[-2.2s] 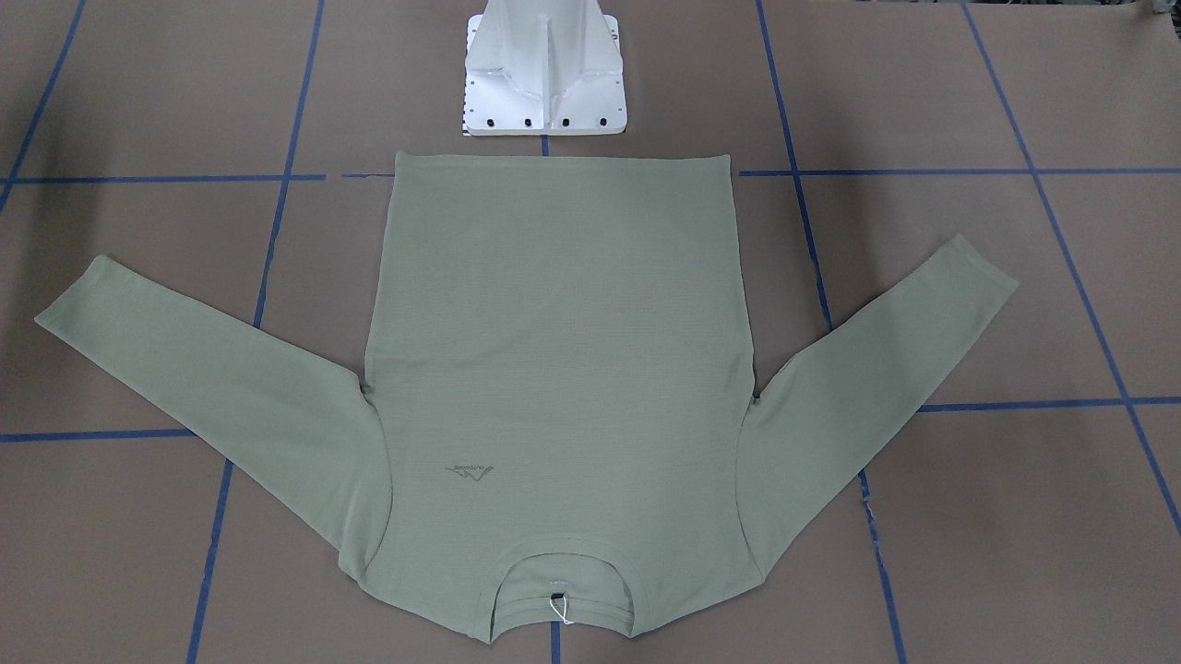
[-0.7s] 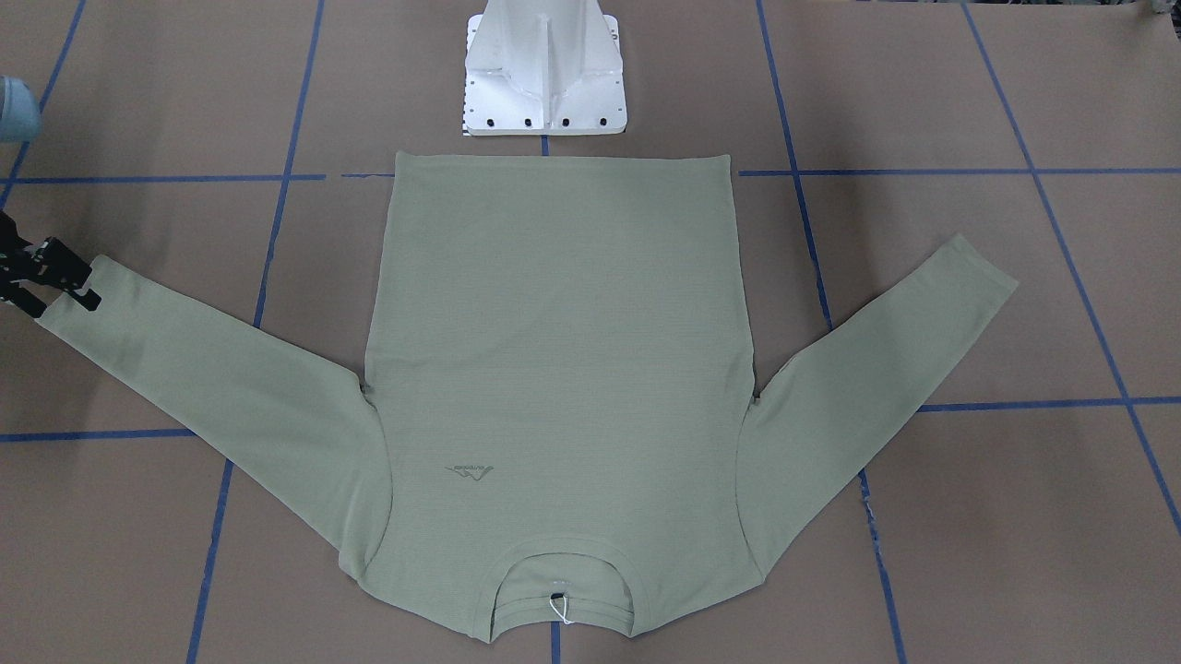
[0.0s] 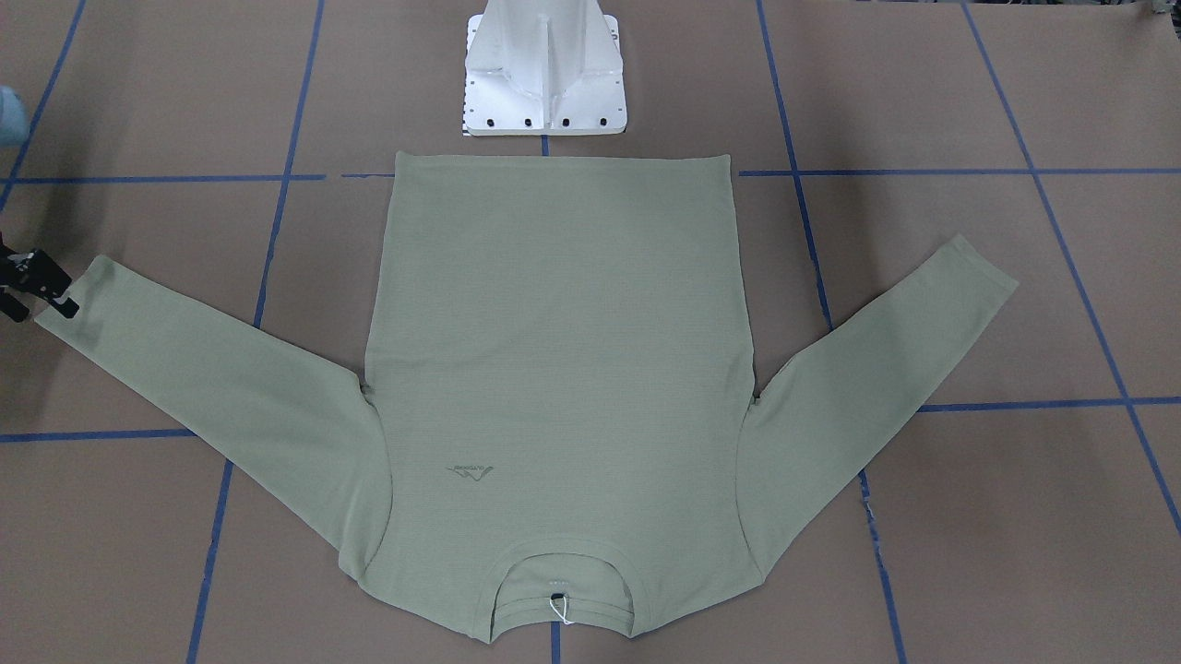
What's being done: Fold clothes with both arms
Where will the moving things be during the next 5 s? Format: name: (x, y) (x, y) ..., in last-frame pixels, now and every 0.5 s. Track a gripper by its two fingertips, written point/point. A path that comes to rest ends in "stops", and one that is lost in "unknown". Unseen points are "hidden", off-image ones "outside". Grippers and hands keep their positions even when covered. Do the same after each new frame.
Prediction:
green long-sleeved shirt: (552, 395) (552, 395) (552, 395) (561, 396) (573, 397) (583, 398) (591, 395) stops
robot's right gripper: (74, 316)/(28, 319) (71, 321)/(30, 323) (60, 324)/(58, 324) (85, 309)/(83, 309) (206, 321)/(204, 320) (404, 369)/(402, 368) (613, 412)/(611, 411) (708, 390)/(706, 389) (756, 376)/(754, 376) (794, 372)/(737, 369) (763, 393)/(678, 388)

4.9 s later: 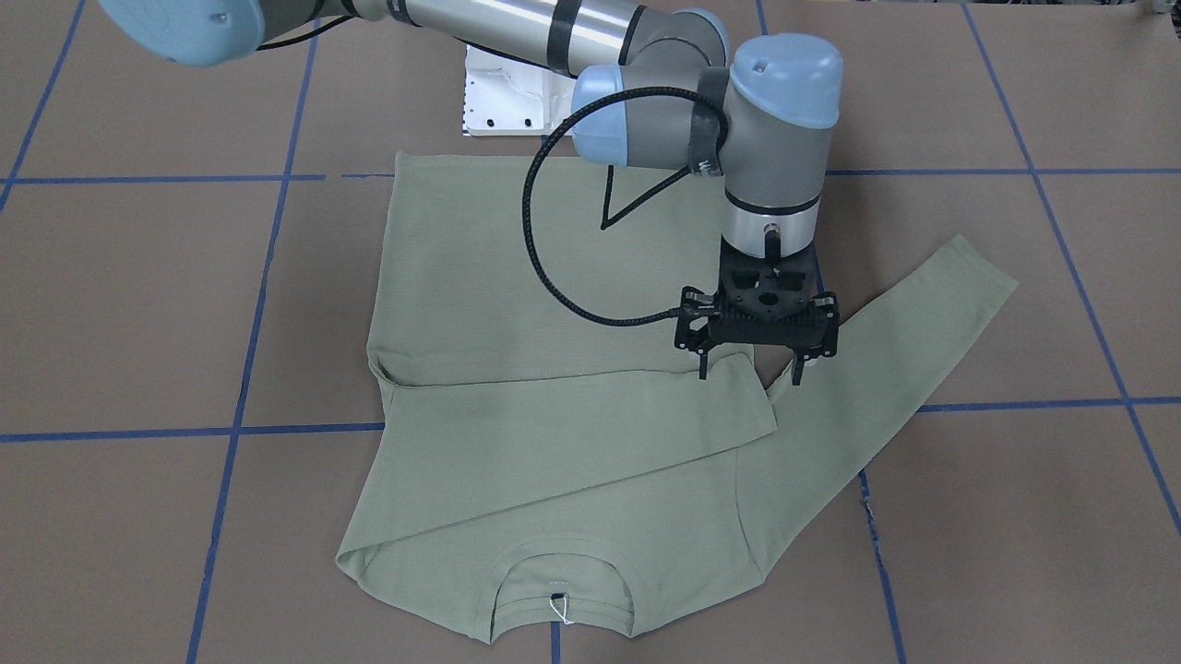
robot's left gripper: outside outside outside/(1164, 292) (1113, 304)/(1042, 283) (1050, 273)/(985, 252) (1008, 259)/(949, 237) (981, 253)/(933, 233) (975, 249)/(940, 234) (971, 247)/(940, 234) (959, 244)/(950, 240) (953, 243)/(952, 242)
robot's right gripper: (789, 382)/(705, 377) (652, 426)/(564, 426) (383, 439)/(279, 457) (77, 347)/outside outside outside stops

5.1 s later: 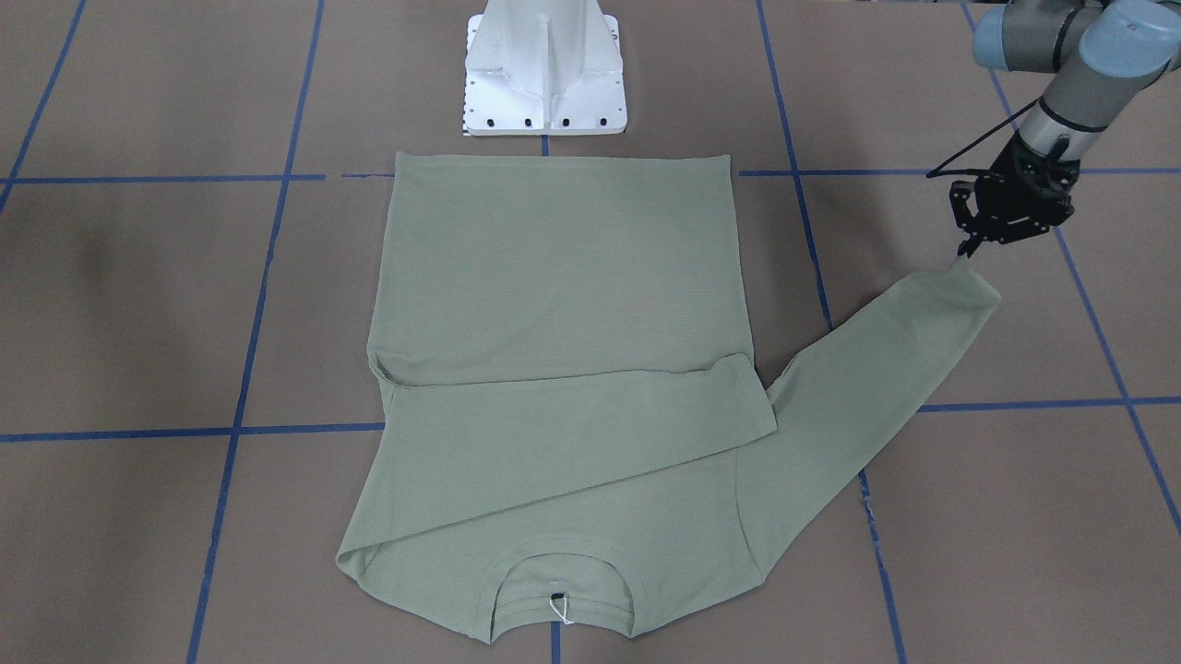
green long-sleeved shirt: (596, 391) (586, 393) (576, 394) (572, 394) stops
robot's left gripper: (960, 255)/(959, 254) (930, 330)/(929, 330) (763, 361)/(762, 361) (558, 361)/(556, 361) (478, 343)/(477, 343) (469, 351)/(439, 338) (536, 358)/(470, 330) (698, 392)/(626, 359) (863, 427)/(788, 384) (918, 425)/(843, 378) (922, 424)/(847, 377)
robot's right gripper: outside outside outside outside outside outside outside (116, 319)/(19, 334) (370, 364)/(282, 370) (517, 406)/(452, 406) (549, 407)/(501, 409)

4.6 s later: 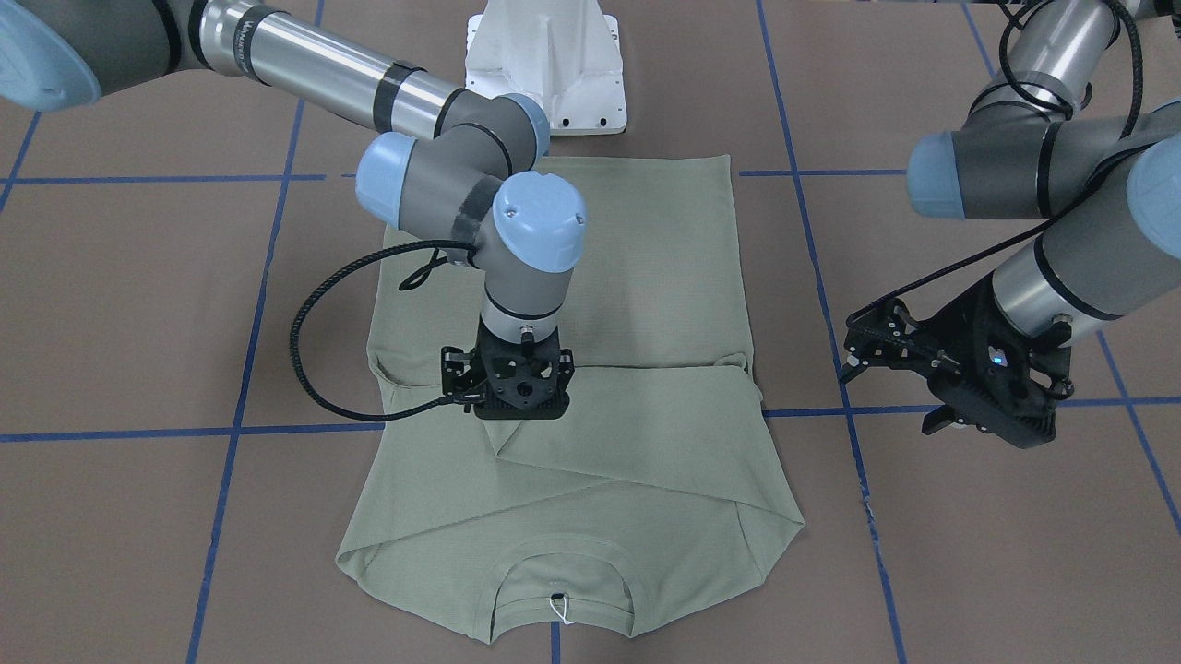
robot's left gripper: (920, 425)/(845, 378) (922, 424)/(847, 377) (921, 424)/(847, 377) (921, 423)/(846, 375) (920, 422)/(845, 374) (918, 420)/(843, 372) (918, 419)/(843, 371) (918, 416)/(843, 369) (907, 357)/(830, 327) (864, 261)/(795, 241) (812, 201)/(757, 189)
robot's right gripper: (528, 407)/(467, 407) (551, 407)/(504, 408) (552, 405)/(512, 407) (535, 406)/(528, 407) (512, 422)/(511, 422) (444, 432)/(443, 432) (417, 442)/(416, 442) (448, 442)/(403, 452) (448, 398)/(374, 410) (395, 277)/(326, 281) (408, 187)/(353, 190)

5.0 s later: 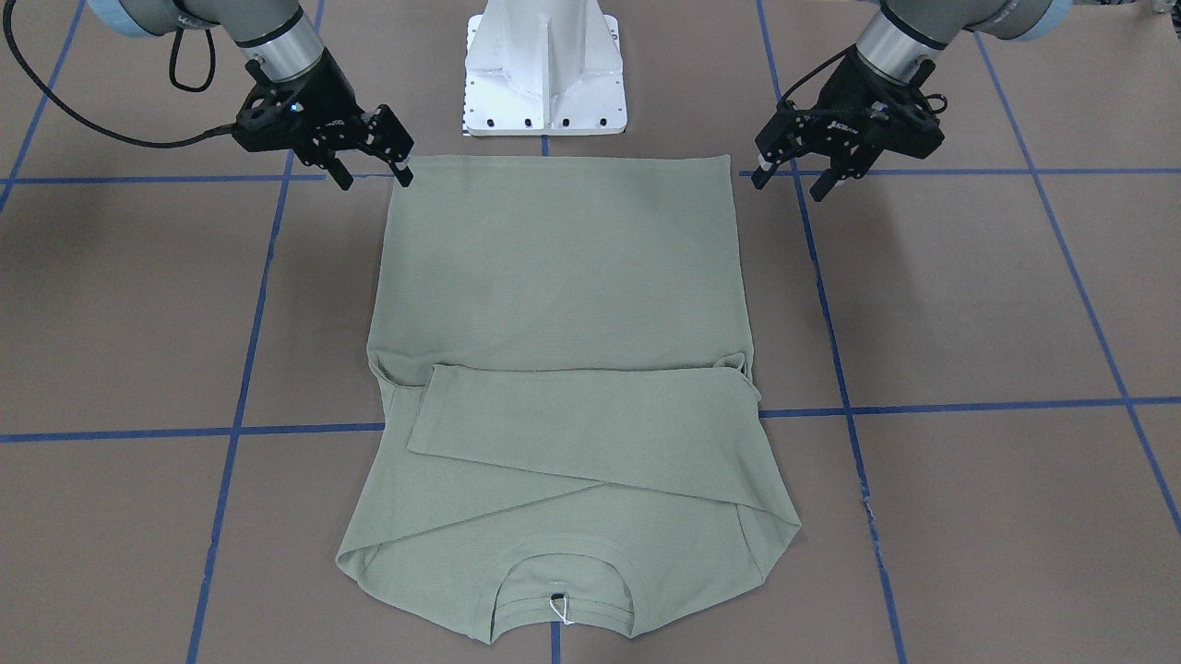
robot's left gripper: (811, 201)/(757, 188) (768, 165)/(732, 162) (751, 160)/(721, 162) (737, 167)/(707, 170) (732, 168)/(705, 171) (729, 168)/(704, 170) (727, 165)/(702, 167) (723, 164)/(702, 165) (711, 163)/(710, 163) (701, 146)/(699, 146) (687, 126)/(686, 126)
robot's right gripper: (408, 186)/(353, 189) (406, 149)/(360, 149) (405, 146)/(360, 146) (405, 146)/(360, 147) (405, 147)/(360, 147) (405, 147)/(360, 147) (406, 146)/(361, 147) (408, 145)/(363, 146) (408, 145)/(364, 146) (400, 151)/(359, 144) (413, 166)/(379, 155)

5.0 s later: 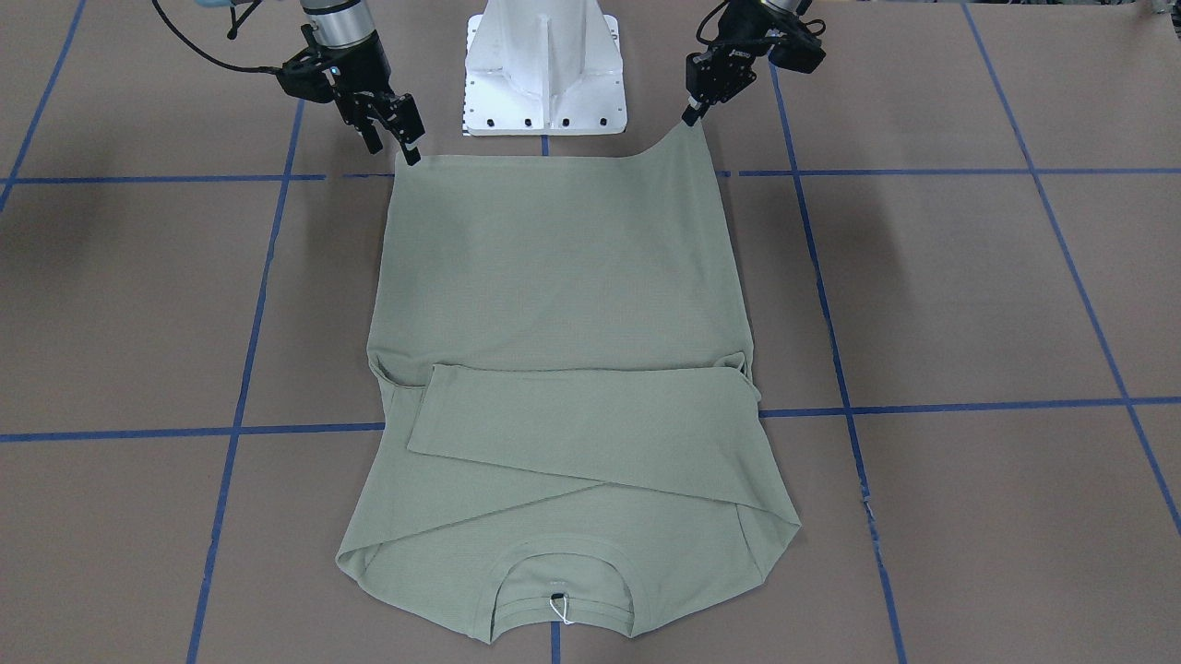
green long-sleeved shirt: (565, 391) (565, 391) (565, 391) (565, 391) (565, 391) (565, 391) (564, 377) (564, 343) (563, 310) (569, 370) (571, 384)
robot's left gripper: (687, 126)/(686, 126) (686, 125)/(686, 125) (687, 127)/(686, 127) (687, 126)/(686, 126) (687, 126)/(686, 126) (687, 126)/(686, 126) (684, 101)/(683, 101) outside (696, 71)/(694, 70) (741, 235)/(739, 235) (784, 361)/(782, 361)
robot's right gripper: (414, 166)/(379, 155) (425, 166)/(391, 157) (426, 167)/(395, 158) (421, 169)/(392, 161) (419, 170)/(392, 163) (415, 169)/(403, 166) (395, 145)/(394, 145) (359, 41)/(357, 41) (363, 107)/(360, 107) (371, 257)/(369, 256) (399, 369)/(396, 368)

